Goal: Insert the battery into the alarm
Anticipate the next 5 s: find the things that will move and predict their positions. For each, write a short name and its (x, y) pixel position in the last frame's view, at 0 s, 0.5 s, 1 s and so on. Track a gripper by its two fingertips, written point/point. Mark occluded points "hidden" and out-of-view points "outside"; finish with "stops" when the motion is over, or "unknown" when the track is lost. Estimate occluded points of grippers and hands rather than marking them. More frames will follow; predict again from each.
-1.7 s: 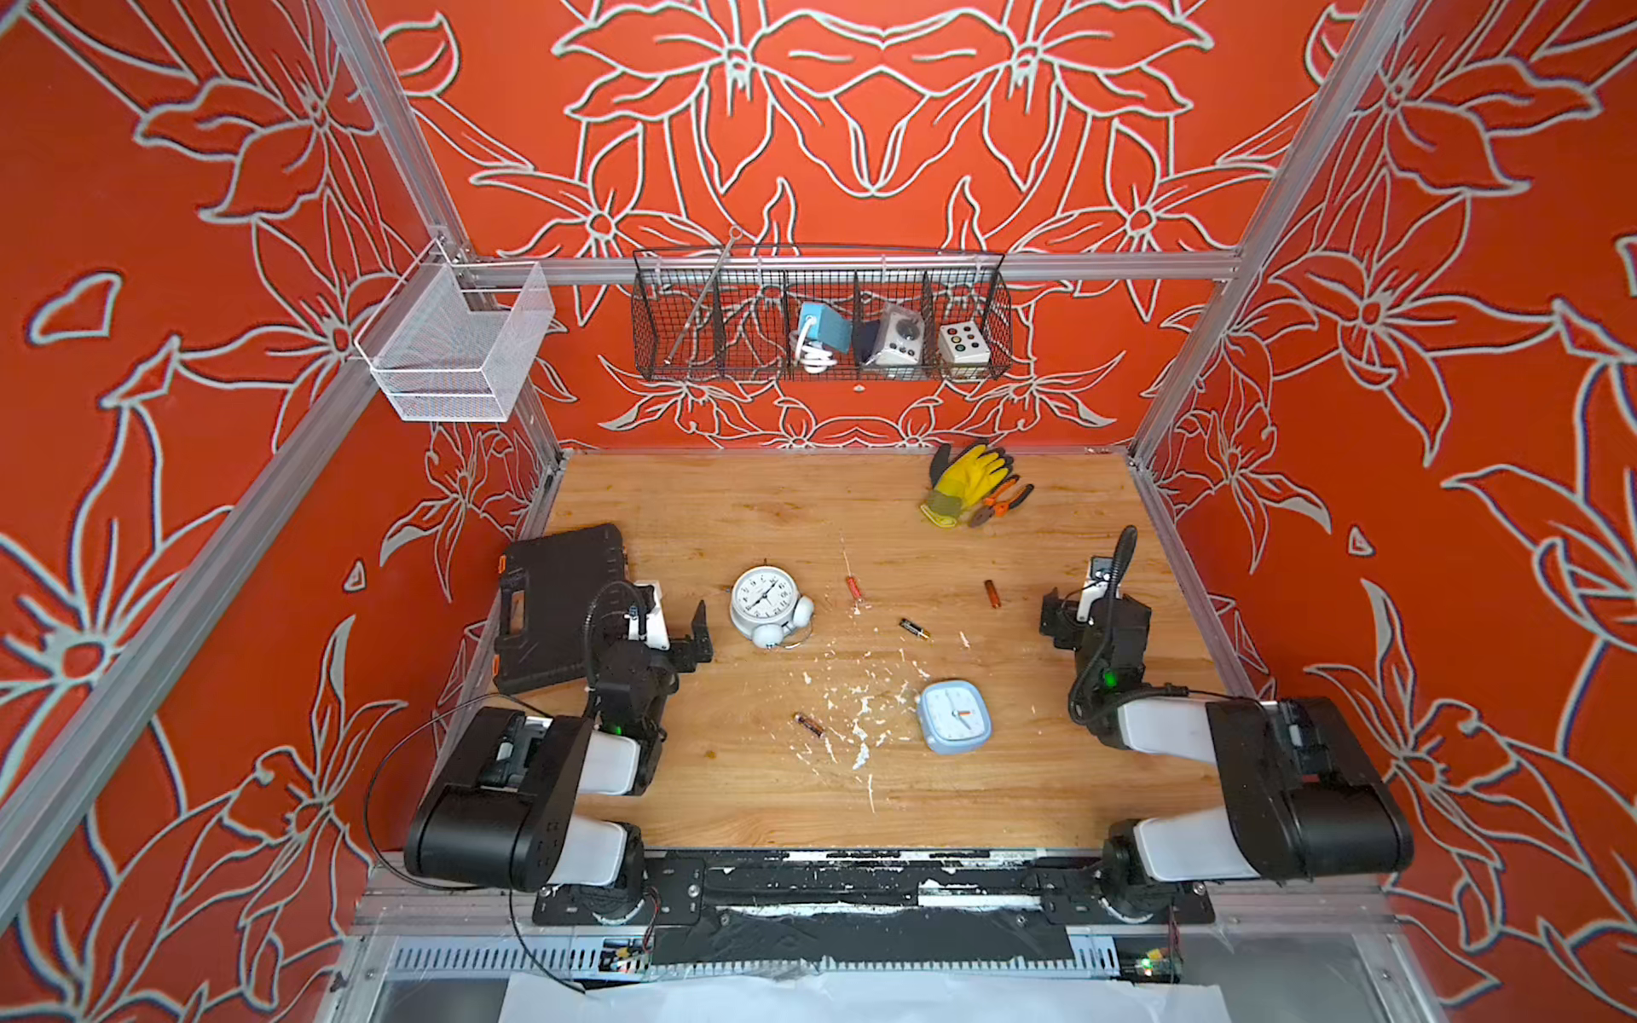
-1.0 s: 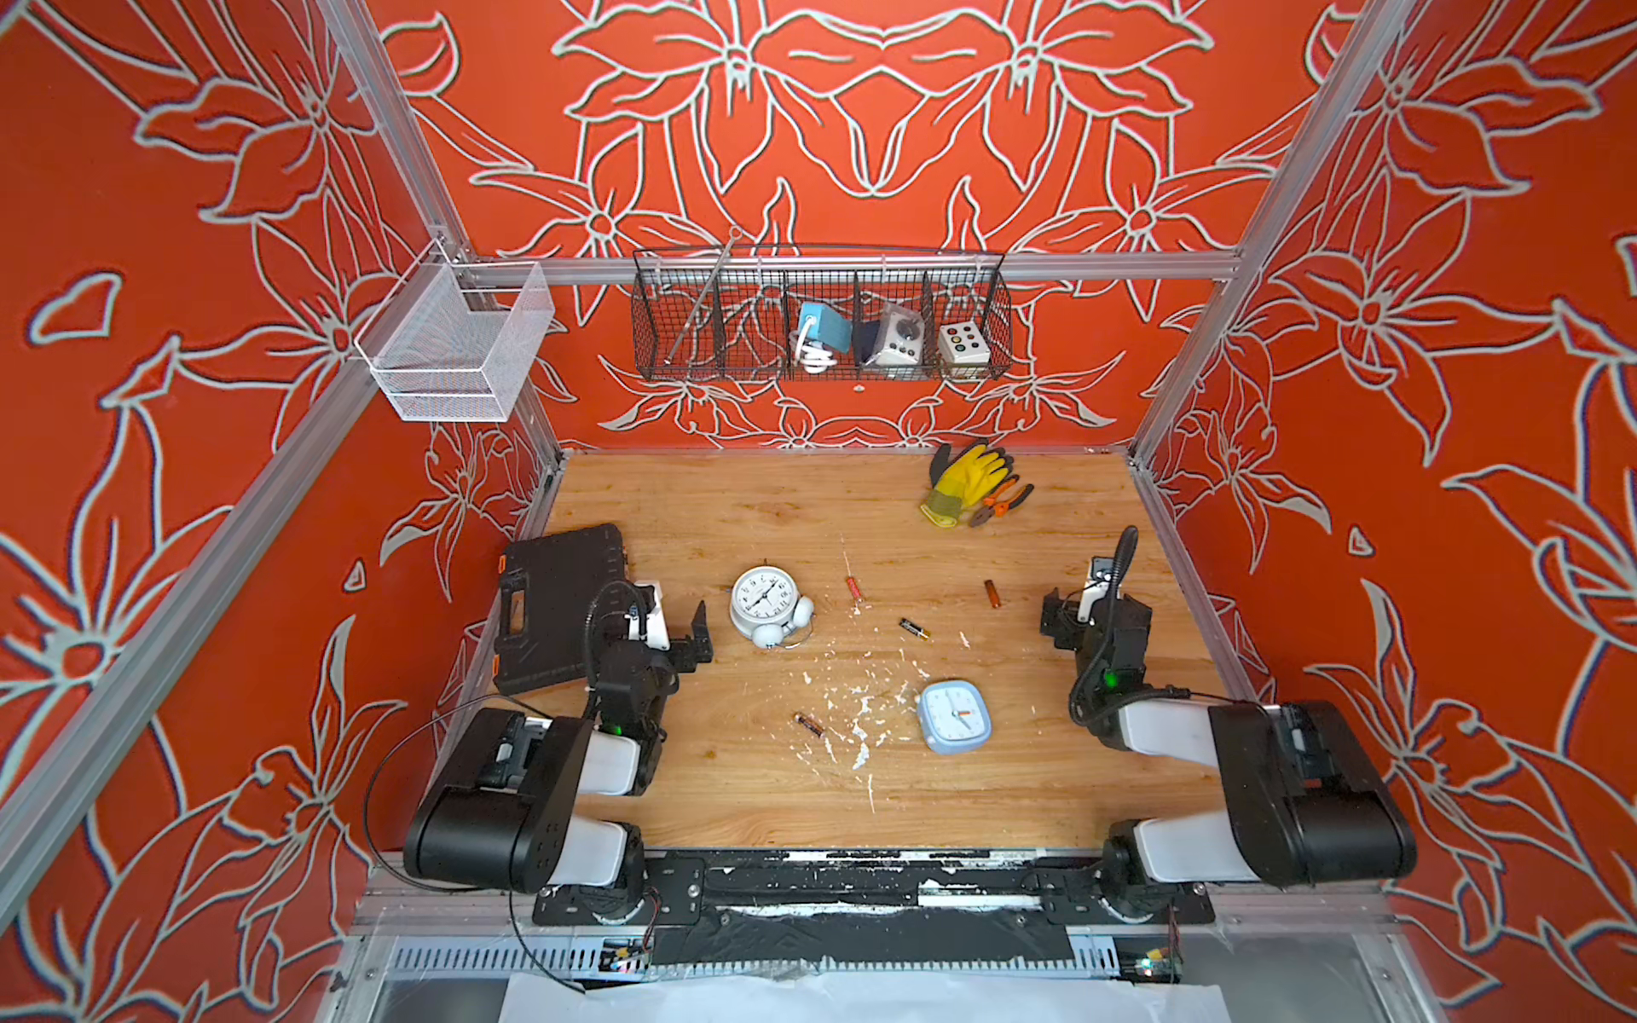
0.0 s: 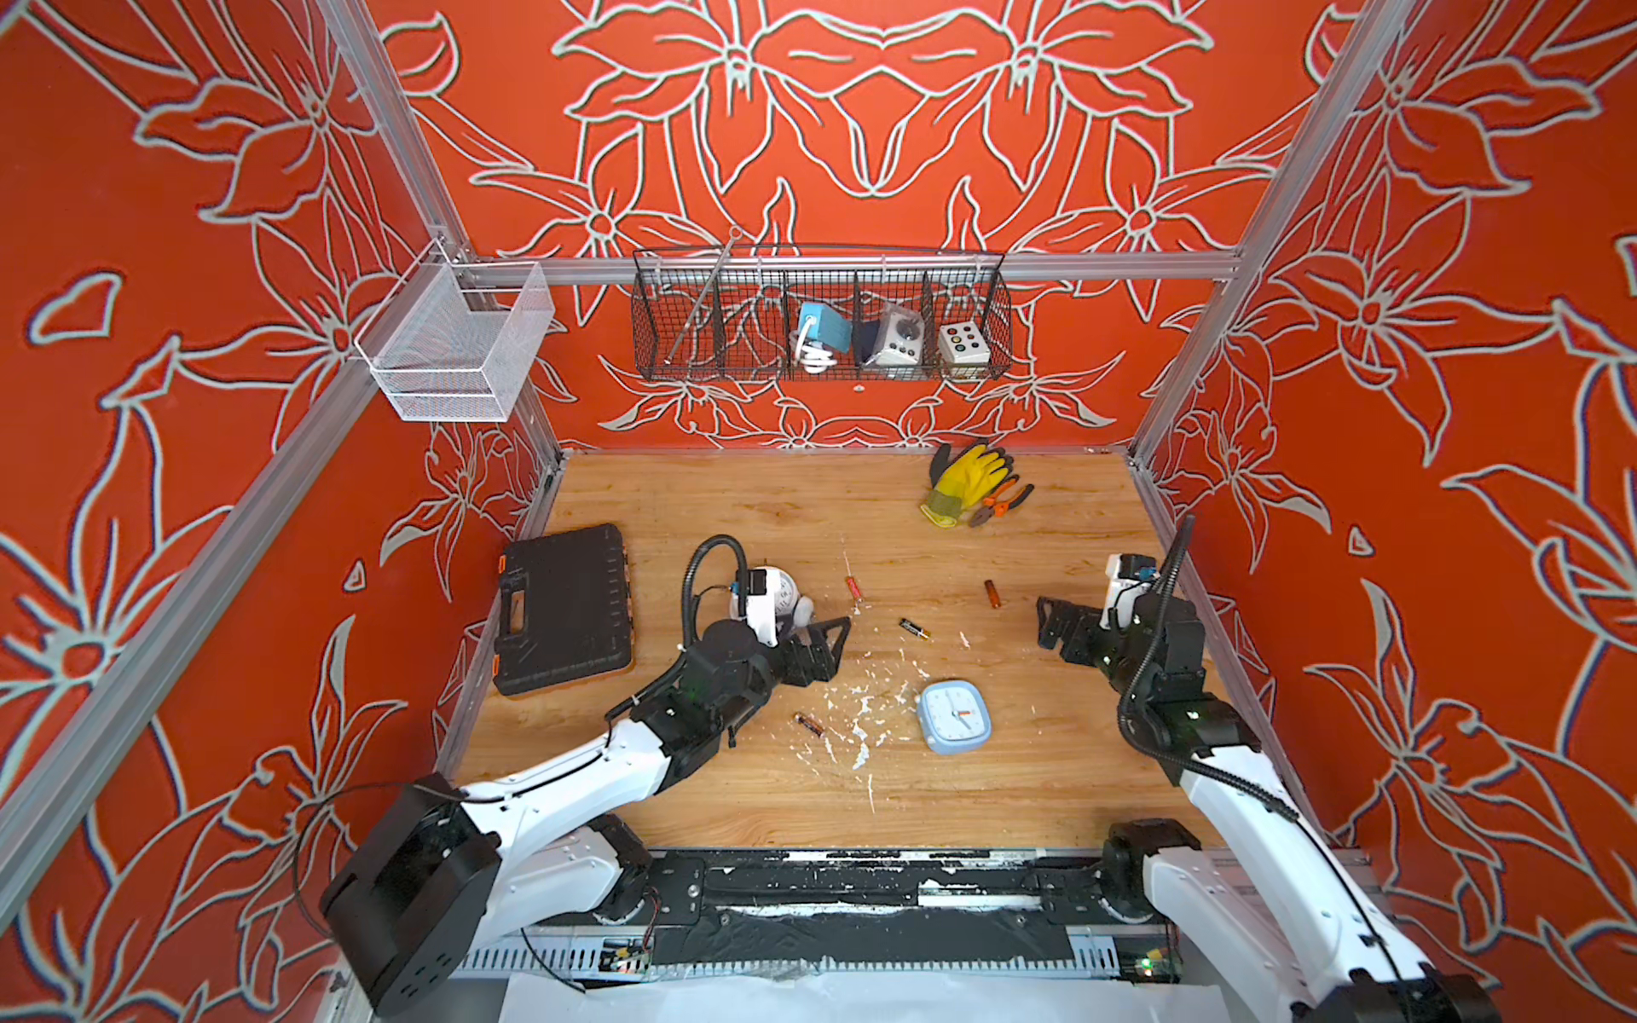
light blue square alarm clock: (954, 716) (948, 715) (942, 714) (935, 707) (930, 702) (931, 698) (936, 684) (913, 639) (898, 607) (912, 611) (927, 623)
left gripper: (849, 619)/(834, 627) (881, 668)/(864, 660) (912, 717)/(894, 694) (932, 712)/(914, 690) (934, 706)/(917, 689) (927, 708)/(914, 693) (930, 694)/(918, 685) (906, 660)/(890, 640) (896, 635)/(870, 609) (912, 641)/(880, 614) (920, 655)/(898, 621)
right gripper: (1036, 604)/(1049, 598) (998, 657)/(1013, 648) (959, 711)/(977, 698) (947, 712)/(965, 700) (941, 704)/(959, 694) (939, 698)/(957, 688) (953, 678)/(969, 668) (961, 640)/(979, 630) (968, 627)/(973, 605) (971, 637)/(947, 594) (966, 629)/(935, 588)

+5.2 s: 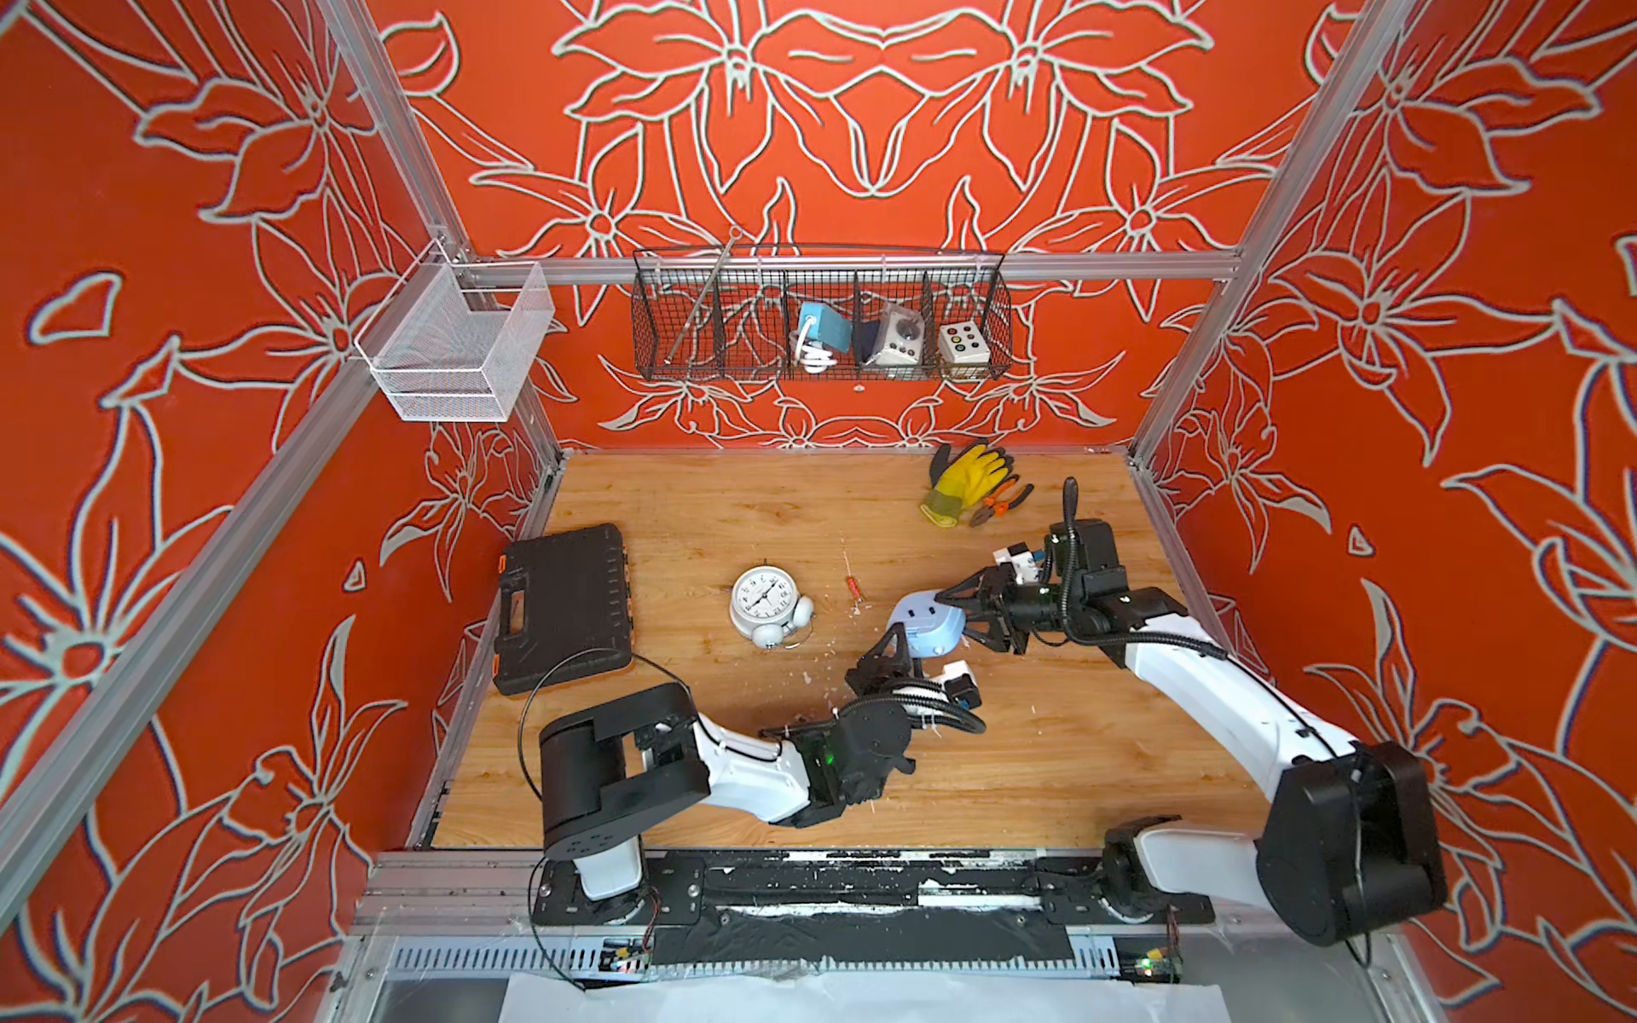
light blue square alarm clock: (929, 624) (929, 624) (934, 621) (910, 664) (895, 684) (893, 693) (893, 693) (893, 693) (878, 691) stops
light blue battery cover: (923, 601) (923, 601) (926, 596) (903, 638) (893, 658) (893, 670) stops
left gripper: (921, 655)/(900, 621) (923, 657)/(893, 616) (905, 657)/(857, 629) (876, 653)/(847, 667) (870, 668)/(850, 666) (872, 675)/(854, 665) (864, 660)/(844, 650) (864, 662)/(844, 650) (859, 662)/(840, 650) stops
right gripper: (964, 629)/(934, 596) (959, 621)/(934, 598) (957, 614)/(939, 598) (936, 654)/(912, 638) (922, 674)/(895, 655) (918, 685)/(888, 662) (931, 678)/(916, 665) (929, 680)/(936, 670) (905, 671)/(912, 661) (908, 672)/(915, 662) (918, 719)/(923, 708)

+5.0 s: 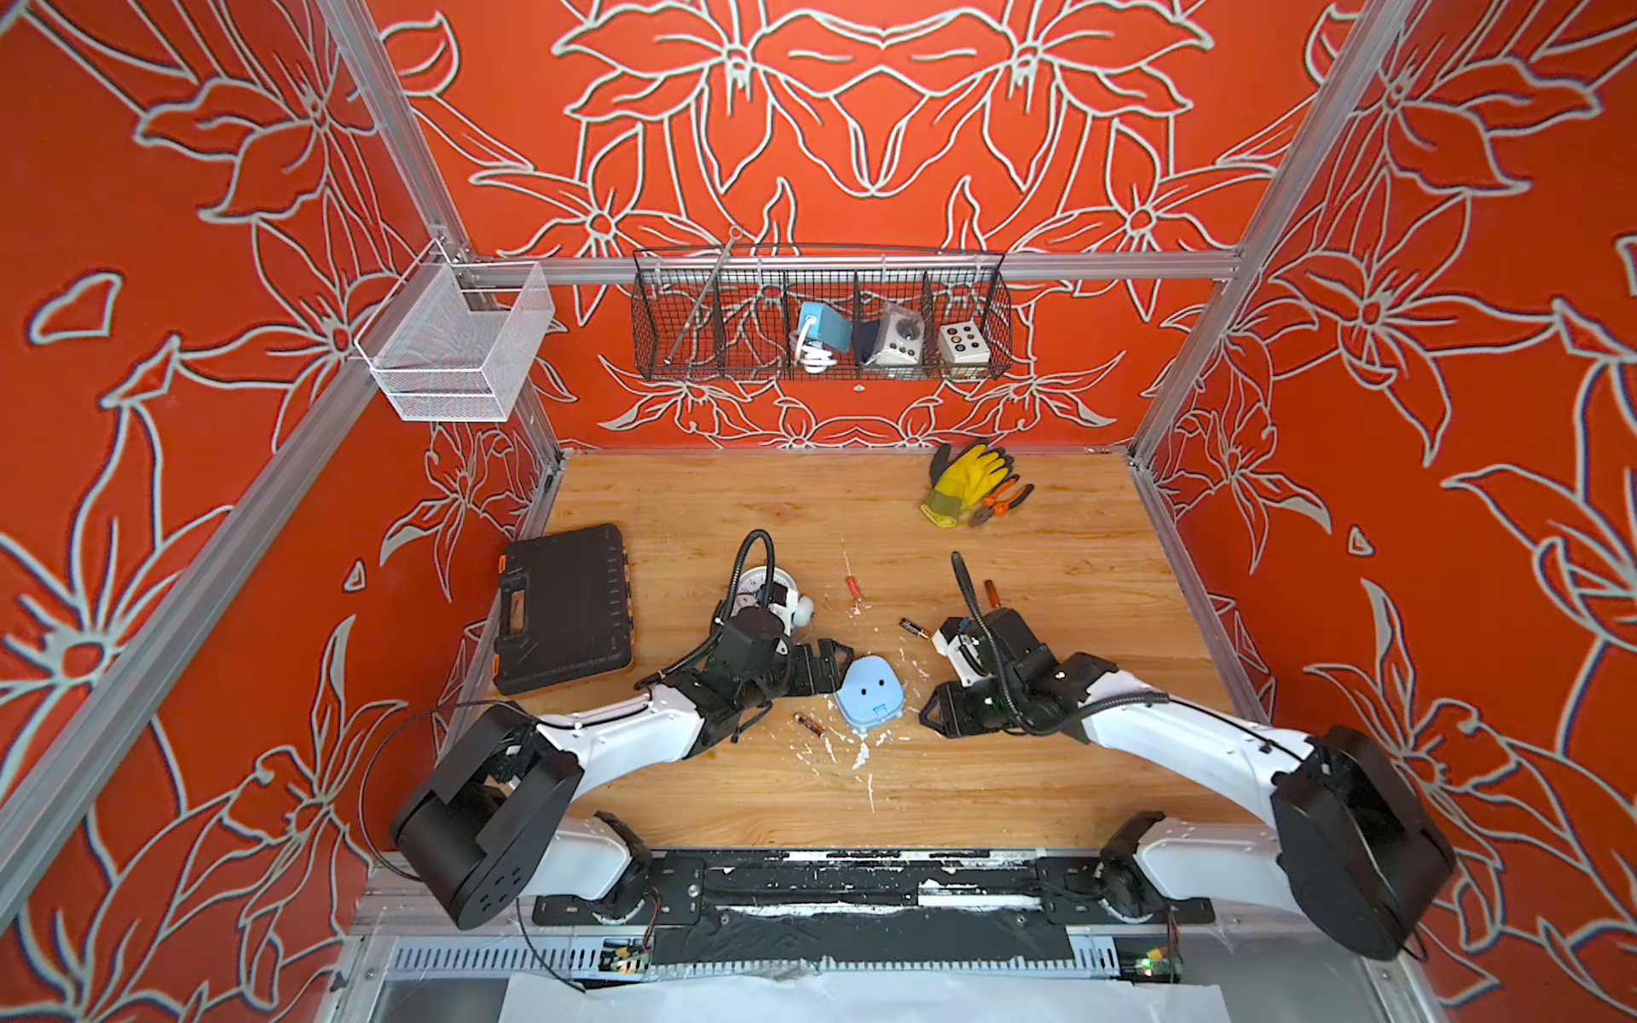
right gripper: (918, 719)/(923, 708) (903, 724)/(908, 714) (898, 712)/(903, 702) (893, 673)/(898, 663) (905, 661)/(910, 648) stops

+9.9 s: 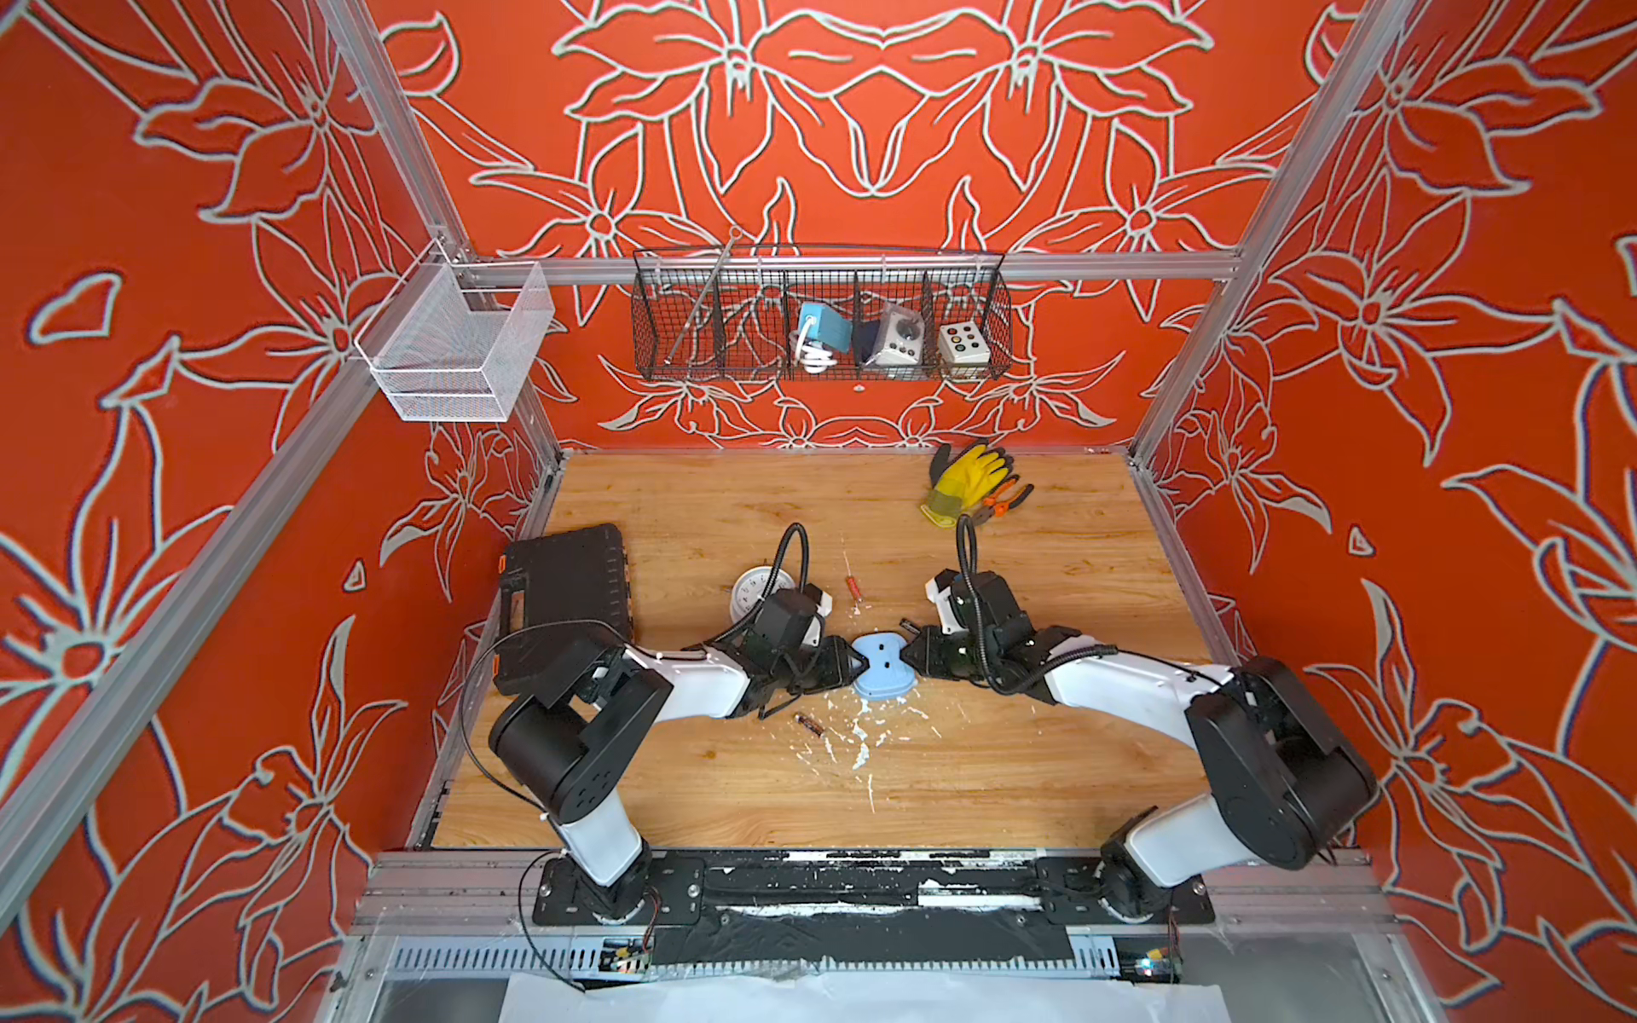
light blue battery cover: (903, 657) (903, 657) (907, 652) (933, 653) (963, 666) stops
left gripper: (867, 665)/(852, 650) (867, 665)/(852, 650) (867, 665)/(852, 650) (867, 665)/(852, 650) (867, 665)/(852, 650) (868, 656)/(853, 641) (861, 637)/(846, 626) stops
right gripper: (898, 660)/(903, 650) (899, 658)/(905, 648) (907, 652)/(913, 642) (938, 654)/(942, 643) (968, 659)/(973, 649) (961, 626)/(969, 614) (960, 589)/(961, 568) (977, 590)/(972, 561) (984, 599)/(976, 573) stops

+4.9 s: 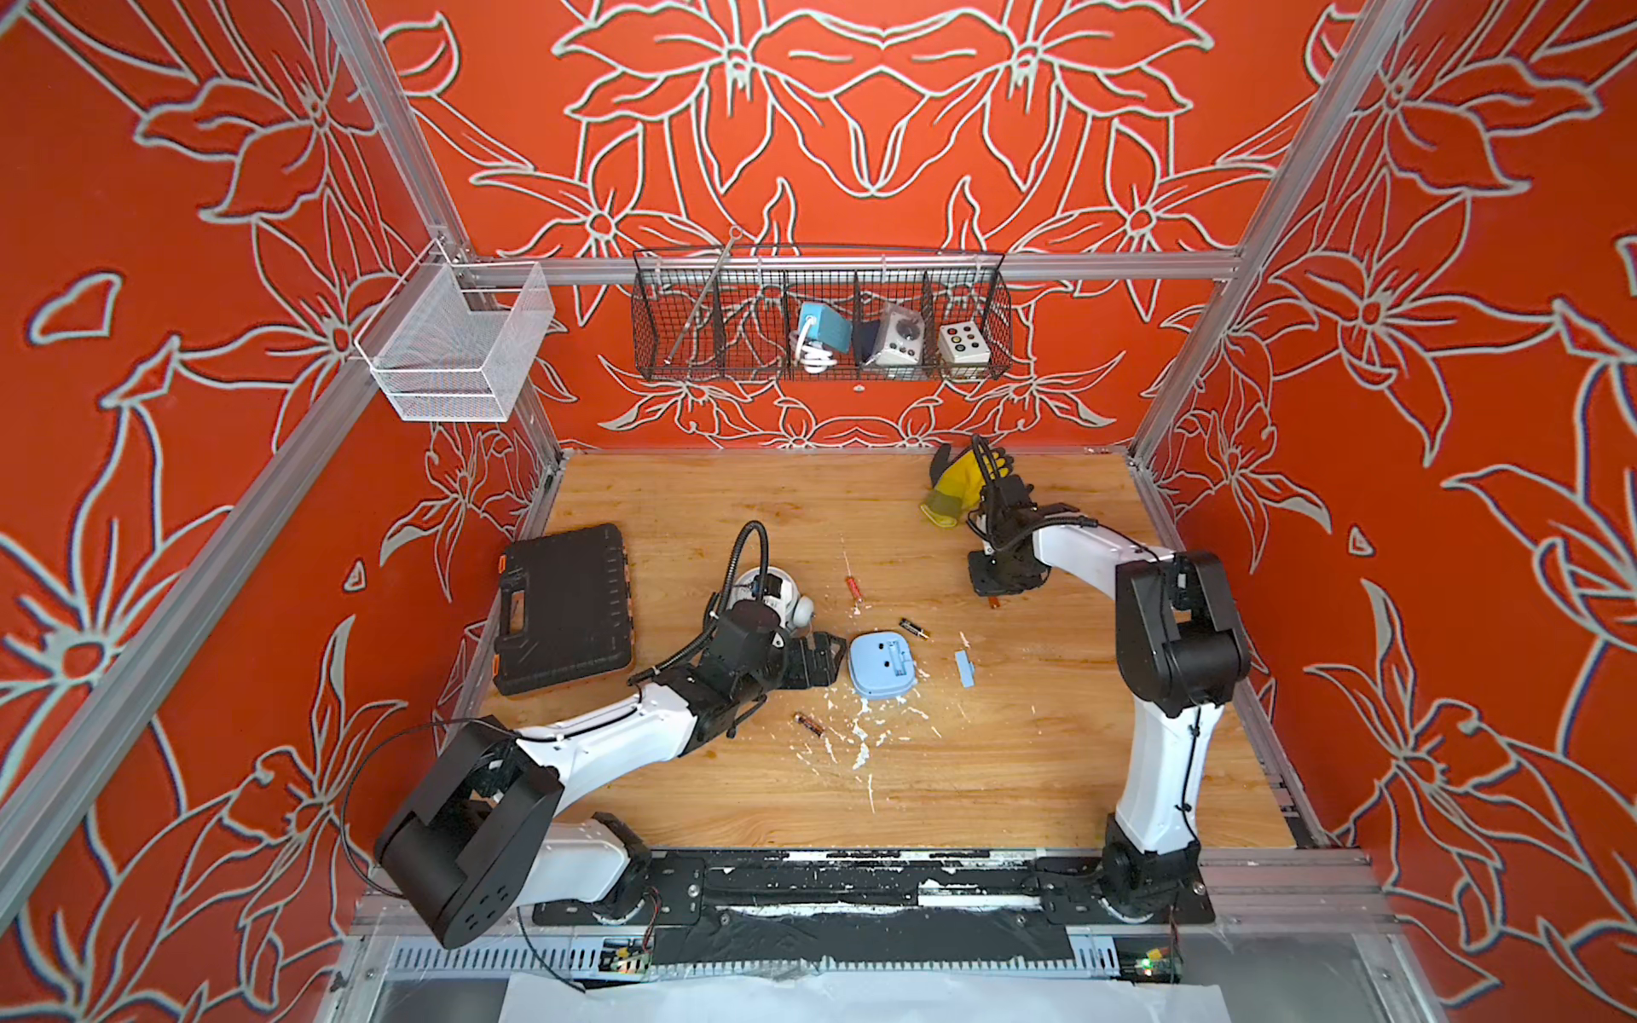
red battery: (992, 593) (973, 588) (953, 583) (934, 578) (925, 585) (922, 586) (918, 587) (903, 604) (908, 619) stops
left gripper: (847, 644)/(829, 634) (877, 631)/(859, 622) (908, 617)/(890, 610) (939, 604)/(921, 598) (937, 601)/(919, 594) (930, 601)/(918, 596) (919, 604)/(909, 598) (898, 616)/(888, 609) (903, 632)/(895, 621) stops
right gripper: (987, 596)/(980, 583) (969, 585)/(967, 574) (951, 574)/(954, 564) (934, 563)/(941, 555) (924, 569)/(933, 562) (925, 579)/(937, 571) (931, 589)/(947, 581) (934, 593)/(949, 583) (916, 621)/(921, 609) stops

